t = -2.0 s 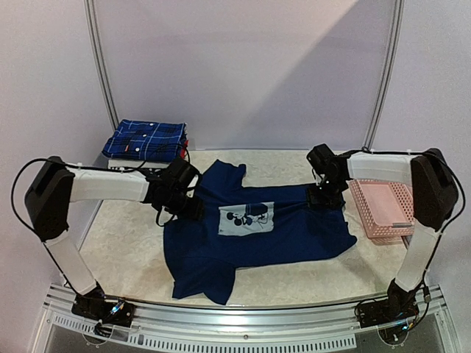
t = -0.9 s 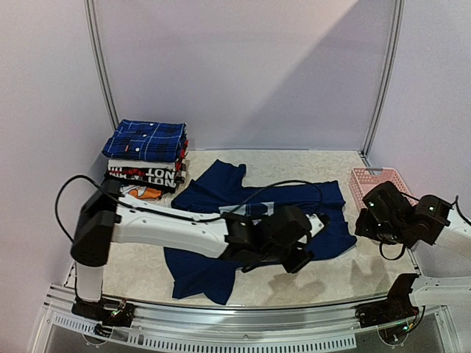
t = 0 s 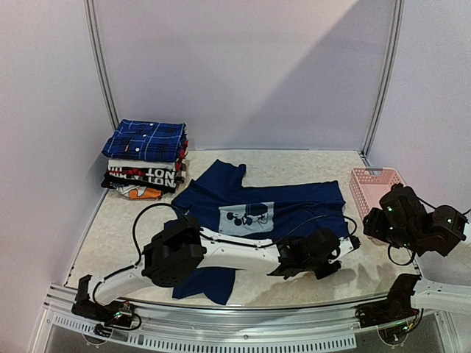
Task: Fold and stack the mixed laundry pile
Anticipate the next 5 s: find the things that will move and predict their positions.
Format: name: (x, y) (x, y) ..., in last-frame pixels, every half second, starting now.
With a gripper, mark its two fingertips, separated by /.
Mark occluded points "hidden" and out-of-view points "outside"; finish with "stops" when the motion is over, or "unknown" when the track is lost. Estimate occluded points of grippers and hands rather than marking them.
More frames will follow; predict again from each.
robot's left gripper: (334, 250)/(339, 261) (339, 250)/(339, 250) (339, 246)/(339, 246) (312, 209)/(313, 209) (289, 217)/(300, 218) (256, 215)/(269, 217) (216, 230)/(229, 235) (198, 237)/(212, 242) (191, 245)/(205, 252) (172, 257)/(186, 265) (160, 273)/(173, 281)
robot's right gripper: (364, 219)/(383, 227) (363, 221)/(382, 228) (363, 215)/(383, 223) (357, 213)/(377, 219) (335, 210)/(353, 215) (318, 195)/(335, 199) (315, 196)/(328, 198) (314, 201)/(321, 201) (318, 203)/(319, 203) (338, 210)/(338, 210) (357, 230)/(358, 230)

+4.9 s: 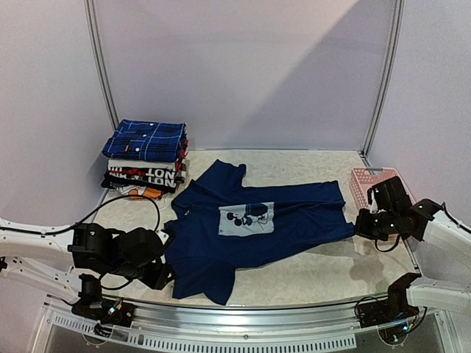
navy Mickey Mouse T-shirt: (248, 226) (249, 227) (250, 227) (250, 228) (251, 229) (251, 229) (251, 228) (254, 225) (255, 221) stops
robot's left gripper: (161, 270)/(175, 278) (163, 286)/(176, 293) (174, 294)/(188, 302) (174, 293)/(188, 302) (186, 296)/(186, 296) (172, 280)/(172, 280) (169, 277)/(169, 277) (187, 251)/(187, 251) (189, 225)/(189, 225) (190, 212)/(190, 212) (189, 206)/(189, 206)
robot's right gripper: (355, 227)/(356, 227) (367, 240)/(367, 240) (367, 241)/(368, 241) (367, 241)/(367, 241) (366, 241)/(366, 241) (369, 243)/(369, 243) (374, 239)/(374, 239) (372, 230)/(372, 231) (369, 225)/(369, 225) (363, 218)/(363, 218) (359, 216)/(359, 216)

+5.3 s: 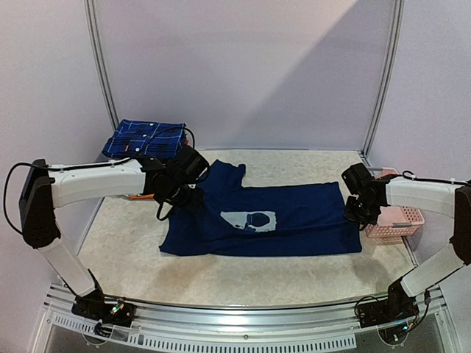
robot's left gripper: (191, 201)/(191, 201) (175, 196)/(193, 203) (146, 220)/(171, 224) (157, 247)/(171, 249) (165, 240)/(165, 240) (150, 236)/(169, 239) (149, 245)/(169, 247) (154, 245)/(174, 245) (157, 243)/(174, 241) (156, 242)/(172, 240) (165, 242)/(165, 242)
robot's right gripper: (357, 217)/(358, 217) (348, 208)/(357, 211) (344, 205)/(362, 210) (337, 228)/(354, 233) (336, 236)/(353, 241) (340, 242)/(356, 247) (348, 244)/(362, 250) (351, 248)/(359, 251) (354, 249)/(355, 249) stops

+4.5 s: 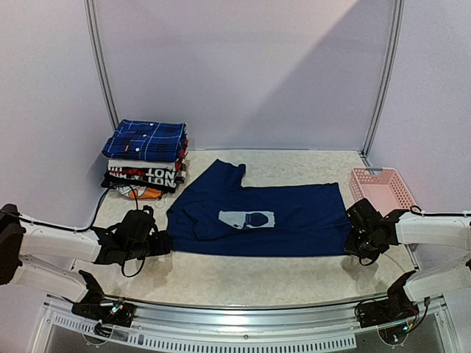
navy Mickey Mouse T-shirt: (254, 217) (254, 212) (253, 204) (252, 221) (252, 228) (252, 233) stops
robot's left gripper: (156, 243)/(172, 241) (165, 241)/(165, 241) (157, 199)/(157, 199) (152, 240)/(152, 240) (152, 248)/(154, 248) (139, 246)/(157, 243) (158, 202)/(187, 206) (204, 172)/(225, 179) (211, 168)/(226, 172) (209, 171)/(221, 173) (211, 176)/(223, 176)
robot's right gripper: (354, 249)/(355, 249) (353, 248)/(354, 248) (362, 209)/(363, 210) (364, 246)/(365, 247) (364, 253)/(365, 254) (363, 250)/(374, 256) (345, 224)/(363, 234) (332, 209)/(357, 219) (329, 211)/(353, 219) (323, 214)/(346, 221) (321, 218)/(343, 225)

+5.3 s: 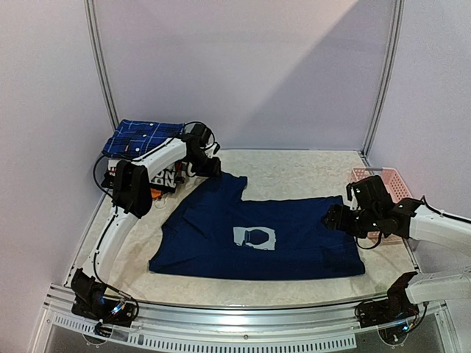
robot's left gripper: (213, 176)/(221, 177) (219, 178)/(219, 178) (215, 171)/(215, 171) (213, 172)/(213, 172) (213, 173)/(213, 173) (212, 175)/(212, 175) (212, 174)/(212, 174) (209, 166)/(209, 166) (200, 173)/(200, 173) (193, 185)/(193, 185) (184, 198)/(184, 198)
robot's right gripper: (322, 219)/(344, 226) (322, 219)/(344, 226) (322, 196)/(348, 206) (327, 189)/(346, 197) (326, 193)/(338, 198) (329, 193)/(337, 196) (334, 195)/(335, 196) (334, 195)/(334, 196) (333, 194)/(334, 194) (341, 203)/(341, 203) (345, 209)/(346, 209)

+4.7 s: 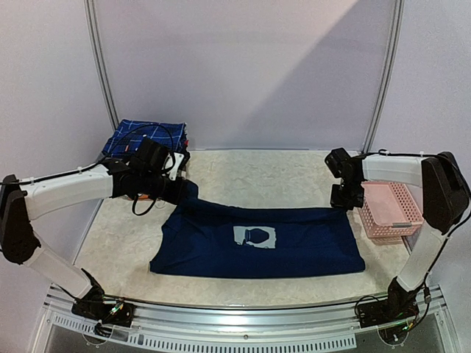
robot's left gripper: (188, 193)/(188, 193) (183, 201)/(183, 201) (183, 228)/(183, 228) (176, 232)/(176, 232) (176, 243)/(184, 247) (176, 233)/(191, 240) (182, 227)/(197, 234) (182, 235)/(196, 239) (185, 230)/(197, 233) (194, 204)/(205, 207) (197, 195)/(208, 199)
robot's right gripper: (345, 206)/(345, 207) (345, 214)/(346, 214) (345, 219)/(356, 221) (336, 210)/(349, 213) (329, 223)/(338, 224) (336, 229)/(345, 230) (338, 235)/(347, 237) (321, 222)/(330, 223) (320, 227)/(329, 228) (305, 248)/(316, 249) (297, 220)/(312, 219)

